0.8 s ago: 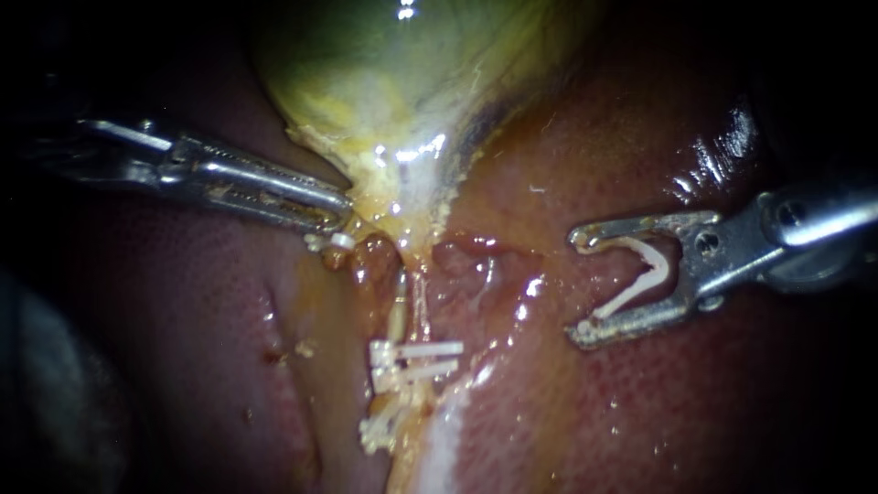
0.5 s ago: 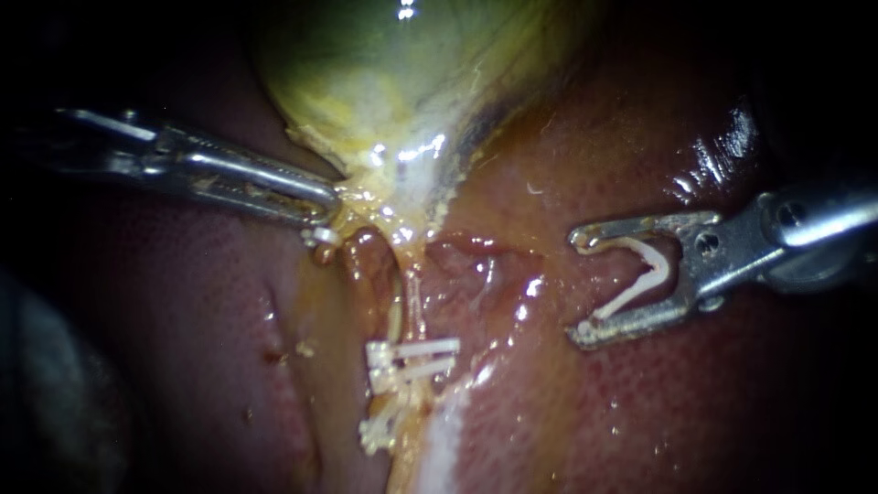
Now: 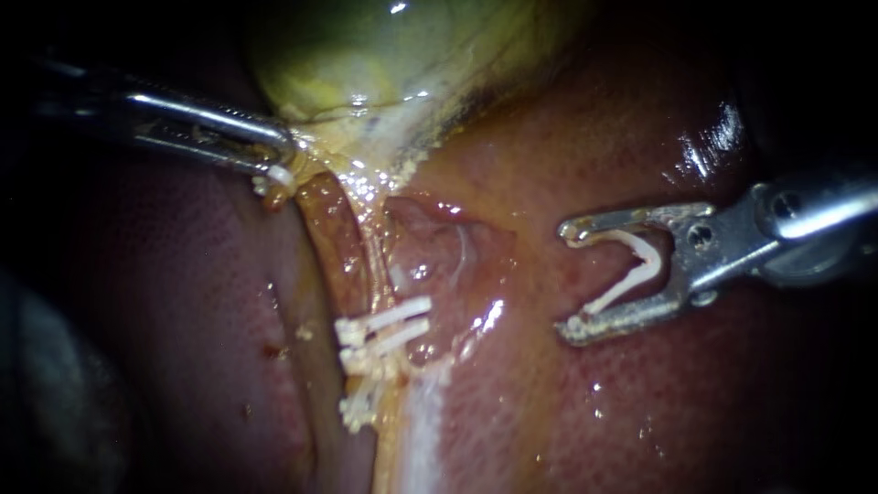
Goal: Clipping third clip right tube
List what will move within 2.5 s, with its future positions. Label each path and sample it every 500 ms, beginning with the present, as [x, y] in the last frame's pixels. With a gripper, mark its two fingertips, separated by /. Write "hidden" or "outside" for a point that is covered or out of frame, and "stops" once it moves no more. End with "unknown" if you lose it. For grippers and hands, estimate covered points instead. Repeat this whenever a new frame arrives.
white surgical clip: [613, 274] [508, 252] [429, 263] [377, 252] [362, 215] [354, 203]
left gripper: [305, 143]/[294, 169] [309, 156]/[298, 184] stops
right gripper: [561, 229]/[558, 331] [469, 215]/[443, 296] [394, 246]/[368, 298] [325, 232]/[305, 272] [310, 187]/[287, 235] [303, 182]/[283, 213]

